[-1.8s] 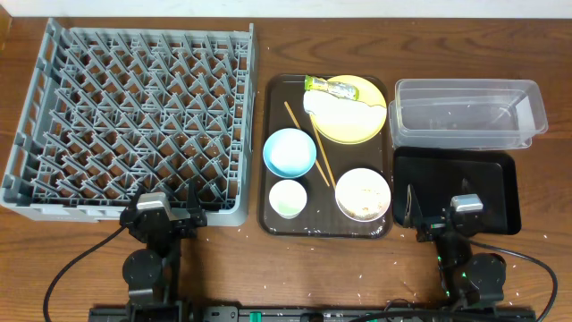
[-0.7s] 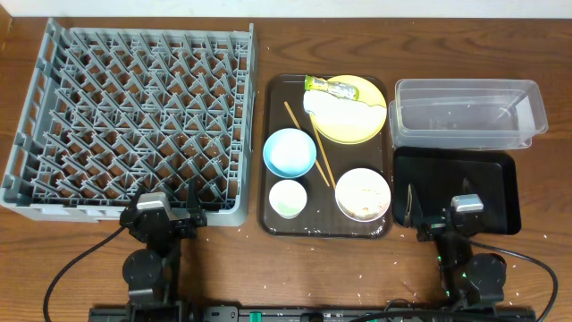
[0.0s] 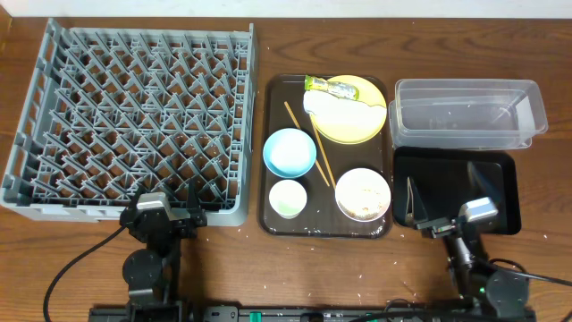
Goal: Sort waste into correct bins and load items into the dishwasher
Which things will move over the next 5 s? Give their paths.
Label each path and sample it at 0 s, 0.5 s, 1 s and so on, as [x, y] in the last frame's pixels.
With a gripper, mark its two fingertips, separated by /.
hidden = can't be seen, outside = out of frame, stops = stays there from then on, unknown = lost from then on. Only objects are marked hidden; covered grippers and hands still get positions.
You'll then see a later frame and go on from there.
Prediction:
white paper napkin: [343, 109] [343, 109] [343, 109] [343, 109] [343, 109] [345, 108] [400, 67] [429, 80] [448, 108] [456, 120] [456, 120]
yellow-green snack wrapper: [332, 88] [332, 88] [332, 88] [332, 88] [328, 88] [301, 63] [295, 57] stops
robot's right gripper: [410, 177]/[464, 162] [385, 107]/[434, 76] [354, 71]/[388, 41] [342, 95]/[367, 70] [337, 115]/[356, 93] [349, 107]/[349, 107] [402, 60]/[402, 60] [478, 119]/[478, 119] [464, 90]/[486, 127] [367, 29]/[417, 23] [311, 44]/[347, 23]

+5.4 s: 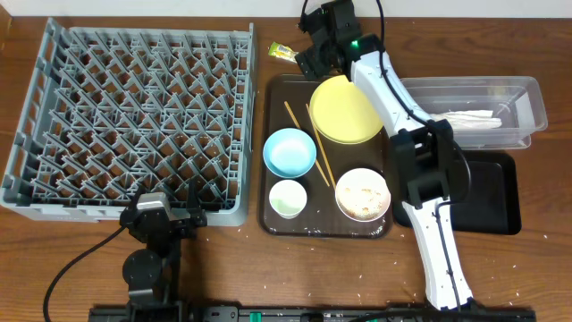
yellow-green snack wrapper: [295, 57] [295, 57] [294, 49] [291, 39] [290, 40] [290, 41] [292, 43] [333, 13] hidden hidden [471, 121]
robot's right gripper: [302, 63]/[331, 43] [302, 68]/[323, 55] [312, 63]/[313, 63] [299, 54]/[320, 45] [284, 46]/[310, 33] [292, 58]/[308, 51] [305, 57]/[305, 57] [352, 41]/[352, 41] [487, 82]/[487, 82] [483, 106]/[486, 117] [455, 84]/[469, 95]

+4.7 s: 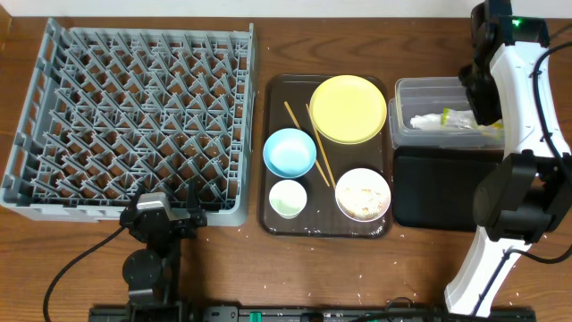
pinkish-white bowl: [363, 194] [363, 194] [365, 192] [367, 190] [370, 185] [388, 169] [441, 167] [454, 173] [466, 173] [478, 173] [490, 173]
rice and food scraps: [363, 197] [363, 197] [365, 195] [367, 193] [370, 188] [388, 172] [443, 175] [457, 195] [462, 200] [464, 202] [466, 204]
robot's right gripper: [475, 88]/[490, 123] [422, 82]/[444, 91] [343, 154]/[373, 152] [337, 193]/[349, 191] [343, 195]/[343, 195] [371, 158]/[371, 158] [426, 166]/[426, 166] [451, 169]/[451, 169] [480, 164]/[480, 164] [501, 167]/[501, 167] [500, 167]/[500, 167]

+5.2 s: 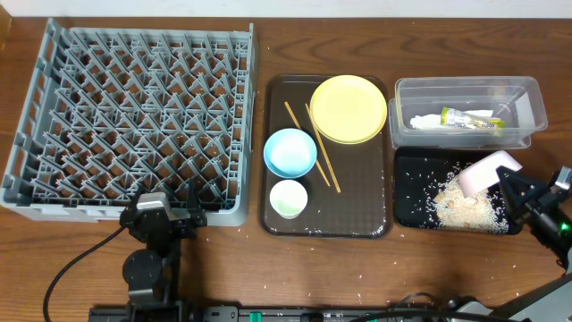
pinkish-white bowl: [490, 174] [442, 172] [393, 171] [369, 182] [363, 190] stops
white cup: [288, 199] [288, 199] [288, 199] [288, 199] [288, 199] [290, 198] [294, 198] [342, 110] [344, 104] [342, 104] [314, 97]
robot's left gripper: [144, 187]/[190, 182] [144, 187]/[190, 182] [144, 187]/[190, 182] [144, 187]/[190, 182] [144, 187]/[190, 182] [144, 187]/[190, 182] [144, 187]/[190, 182] [144, 187]/[190, 182] [149, 181]/[193, 176] [155, 124]/[196, 117] [238, 122]/[237, 92]
robot's right gripper: [499, 169]/[499, 169] [471, 166]/[471, 166] [391, 155]/[391, 155] [342, 190]/[342, 190] [337, 194]/[355, 191] [302, 181]/[323, 175] [307, 197]/[307, 197] [361, 107]/[361, 107] [359, 106]/[359, 106] [357, 106]/[357, 106] [349, 93]/[349, 93]

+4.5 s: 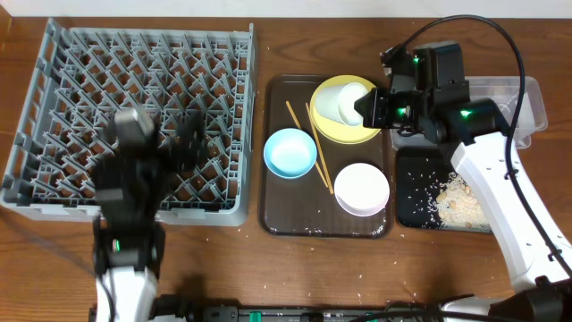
white cup: [341, 104] [312, 97] [282, 110] [262, 135] [260, 136] [258, 135] [257, 132] [257, 127] [229, 106] [214, 118] [212, 155]
robot's left gripper: [159, 118]/[199, 111] [241, 125]/[239, 94] [255, 141]/[253, 114] [254, 140]/[254, 118] [256, 142]/[255, 121] [256, 142]/[255, 123] [257, 144]/[256, 127] [257, 141]/[256, 130] [216, 115]/[215, 104] [200, 109]/[203, 91] [192, 165]/[214, 150]
robot's right gripper: [357, 106]/[357, 106] [346, 92]/[346, 92] [280, 114]/[280, 114] [266, 136]/[266, 136] [264, 134]/[264, 134] [264, 133]/[264, 133] [263, 130]/[263, 130] [264, 130]/[266, 125] [307, 116]/[324, 119] [330, 111]/[366, 102] [332, 114]/[369, 105]

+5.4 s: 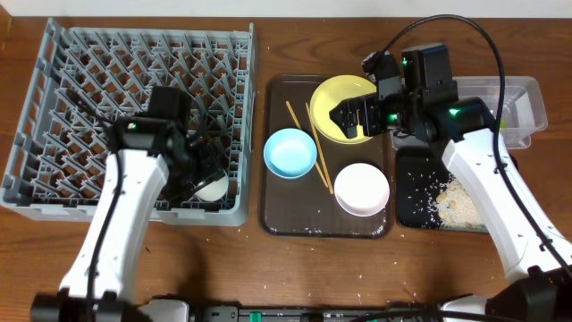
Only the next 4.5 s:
robot's left gripper: [194, 191]/[218, 177] [200, 196]/[232, 181] [196, 179]/[231, 161] [188, 155]/[224, 137] [228, 140]/[262, 129] [284, 162]/[310, 156] [279, 172]/[303, 163] [264, 159]/[289, 157] [264, 163]/[286, 160] [267, 172]/[285, 166]
robot's right gripper: [332, 115]/[369, 105] [326, 118]/[363, 107] [307, 128]/[339, 121] [306, 143]/[322, 142] [330, 122]/[354, 125] [376, 98]/[405, 105] [380, 99]/[410, 107] stops

